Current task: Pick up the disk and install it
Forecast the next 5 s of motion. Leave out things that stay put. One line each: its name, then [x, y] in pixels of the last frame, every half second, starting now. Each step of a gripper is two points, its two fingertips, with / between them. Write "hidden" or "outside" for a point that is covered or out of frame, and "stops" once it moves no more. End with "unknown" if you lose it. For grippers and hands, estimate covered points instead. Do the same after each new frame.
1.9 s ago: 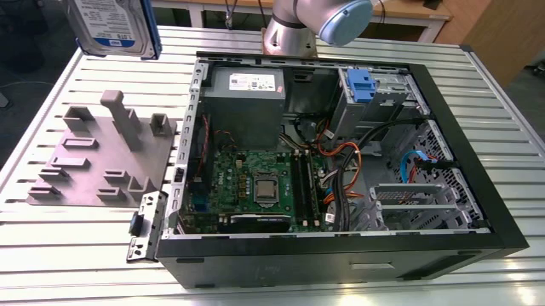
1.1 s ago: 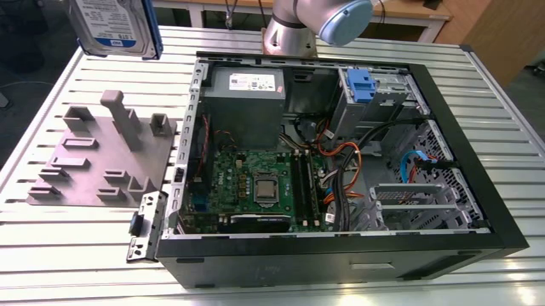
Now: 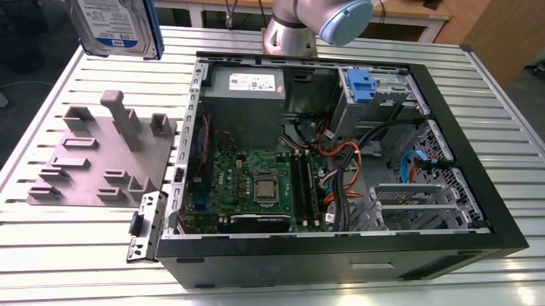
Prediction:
hard disk in blue caddy: [113, 14] [116, 14] [118, 16] [118, 20] [124, 20] [134, 20] [142, 21] [142, 26] [141, 31] [141, 34] [141, 37]
gripper: outside outside outside outside outside outside outside outside outside outside/[97, 1] outside/[97, 6]

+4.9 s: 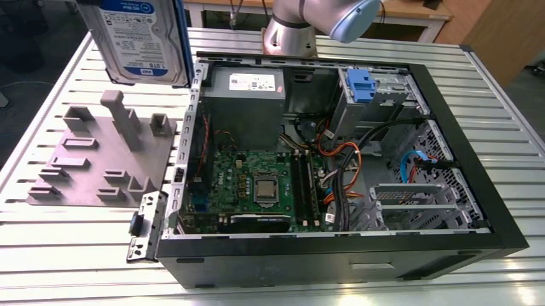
hard disk in blue caddy: [141, 37] [142, 38] [147, 39] [154, 40] [156, 42] [158, 44] [161, 46] [161, 46] [162, 46] [163, 46] [167, 46]
gripper: outside/[97, 5] outside/[98, 7] outside/[106, 8] outside/[114, 10] [123, 0]/[114, 13] [123, 4]/[114, 16] [129, 4]/[121, 17] [130, 5]/[121, 17] [130, 5]/[122, 17] [131, 5]/[123, 17] [137, 5]/[130, 17]

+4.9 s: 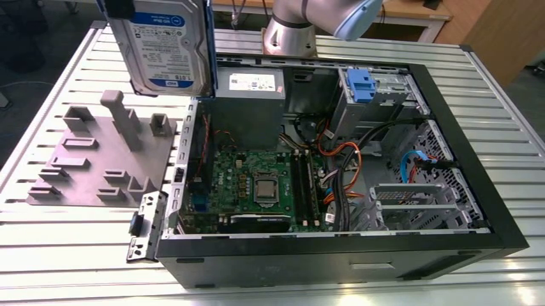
hard disk in blue caddy: [166, 46] [171, 46] [175, 47] [176, 47] stops
gripper: [136, 5]/[128, 17] [142, 5]/[135, 18] [146, 6]/[139, 18] [147, 6]/[139, 18] [148, 6]/[141, 18] stops

